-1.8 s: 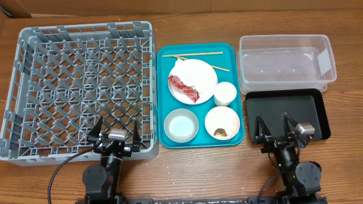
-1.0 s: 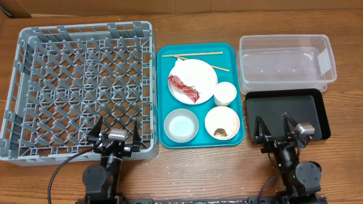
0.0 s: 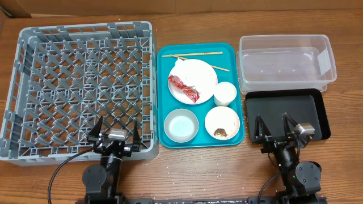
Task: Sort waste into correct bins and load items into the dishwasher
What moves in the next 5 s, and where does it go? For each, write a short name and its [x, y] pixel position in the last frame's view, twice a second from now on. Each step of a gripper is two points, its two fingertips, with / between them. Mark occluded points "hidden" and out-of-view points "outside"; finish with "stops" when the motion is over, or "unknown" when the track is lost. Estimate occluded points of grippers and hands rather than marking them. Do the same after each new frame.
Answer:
crumpled white napkin: [191, 75] [191, 75] [191, 75] [191, 75] [191, 75] [191, 75] [191, 75] [190, 75] [203, 59] [247, 47] [267, 59]
robot's right gripper: [258, 117]/[284, 115] [259, 116]/[285, 113] [255, 118]/[283, 106] [237, 72]/[264, 60] [190, 57]/[212, 50] [186, 68]/[211, 66] [182, 75]/[207, 75] [193, 81]/[200, 81] [206, 72]/[207, 73] [260, 36]/[261, 37] [257, 54]/[278, 64]

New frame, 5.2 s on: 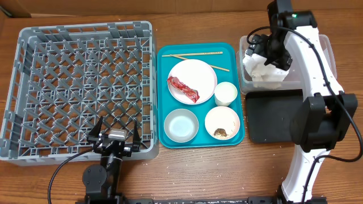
red wrapper: [183, 89] [183, 89] [183, 89] [182, 88] [180, 87] [188, 84] [234, 72] [280, 61] [283, 67] hidden [286, 65]
robot's right gripper: [251, 55]/[275, 65] [190, 77]/[213, 67] [180, 91]/[198, 76] [179, 96]/[195, 83] [184, 91]/[194, 84] [190, 90]/[191, 90] [216, 56]/[216, 56] [288, 58]/[288, 58] [275, 49]/[294, 69] [238, 68]/[266, 78] [207, 109]/[224, 110]

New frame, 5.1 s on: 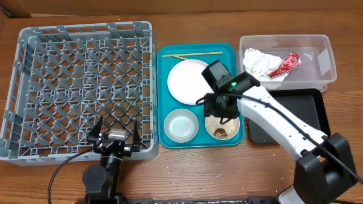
pale pink bowl: [222, 123] [222, 123] [225, 124] [227, 126] [229, 125] [235, 118] [258, 105] [279, 99] [280, 106] [277, 101] [271, 101]
white rice: [221, 125] [221, 125] [225, 126] [227, 128] [229, 127] [234, 120] [259, 110] [282, 107] [284, 119] [279, 124] [278, 123]
brown food scrap: [220, 133] [220, 133] [222, 133] [225, 135] [227, 134] [233, 126] [258, 114] [282, 108] [285, 117] [291, 121] [292, 121]
robot's right gripper: [208, 112]/[223, 113] [203, 117]/[216, 118] [208, 119]/[214, 120] [209, 128]/[213, 128] [215, 131]/[215, 131] [213, 119]/[213, 119] [253, 89]/[253, 89] [271, 96]/[271, 96] [278, 102]/[278, 102] [284, 98]/[284, 98] [285, 97]/[285, 97]

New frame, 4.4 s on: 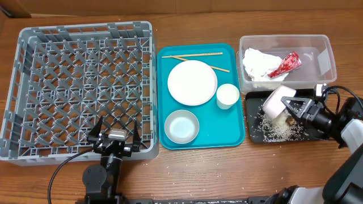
pale pink bowl: [278, 101] [272, 101] [266, 101] [260, 101] [248, 109] [236, 117] [225, 125] stops
robot's left gripper: [103, 118]/[134, 122] [103, 118]/[134, 122] [103, 118]/[134, 122] [103, 118]/[134, 122] [103, 118]/[134, 122] [103, 118]/[134, 122] [103, 118]/[134, 122] [103, 118]/[134, 122] [100, 119]/[131, 121] [100, 119]/[131, 120] [88, 113]/[121, 110]
robot's right gripper: [282, 99]/[282, 99] [285, 97]/[285, 97] [286, 96]/[286, 96] [261, 97]/[261, 97] [214, 124]/[214, 124] [209, 126]/[211, 126] [197, 116]/[207, 115] [187, 123]/[202, 122] [195, 122]/[207, 123] [237, 81]/[251, 86] [236, 89]/[248, 93]

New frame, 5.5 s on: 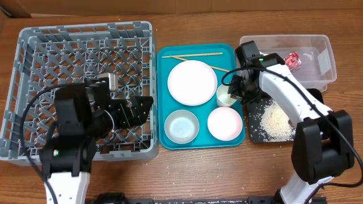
white cup: [227, 96] [226, 96] [204, 75] [189, 82] [176, 87] [167, 82] [159, 77] [149, 85] [137, 100] [129, 117] [134, 136]
robot's left gripper: [126, 101]/[150, 98] [146, 100]/[163, 96] [165, 91]/[167, 102] [166, 92]/[165, 98] [166, 93]/[165, 93] [165, 93]/[164, 92] [164, 88]/[164, 89] [136, 67]/[137, 67] [126, 86]/[133, 77] [112, 124]/[129, 118] [125, 138]/[140, 132]
robot's right gripper: [235, 96]/[241, 98] [236, 100]/[236, 100] [215, 77]/[215, 77] [200, 85]/[200, 85] [184, 87]/[184, 87] [175, 91]/[175, 91] [173, 94]/[180, 94] [208, 90]/[221, 92] [212, 90]/[226, 91] [213, 90]/[229, 92] [213, 92]/[230, 93]

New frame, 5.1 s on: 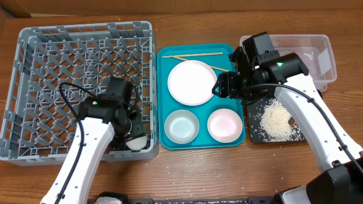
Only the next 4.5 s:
pale pink bowl: [225, 126] [225, 126] [225, 126] [225, 126] [225, 126] [225, 126] [225, 126] [229, 122] [214, 102] [149, 56]
robot's left gripper: [124, 139]/[139, 133] [121, 139]/[146, 130] [140, 106]/[165, 103] [161, 104]/[187, 104] [178, 105]/[201, 106] [187, 103]/[207, 102] [209, 111]/[223, 113] [216, 114]/[216, 114] [202, 97]/[202, 97] [121, 51]/[121, 51]
robot's right gripper: [214, 92]/[230, 93] [214, 92]/[231, 93] [229, 87]/[249, 88] [250, 102]/[269, 106] [246, 113]/[261, 118] [249, 105]/[266, 111] [276, 97]/[302, 114] stops

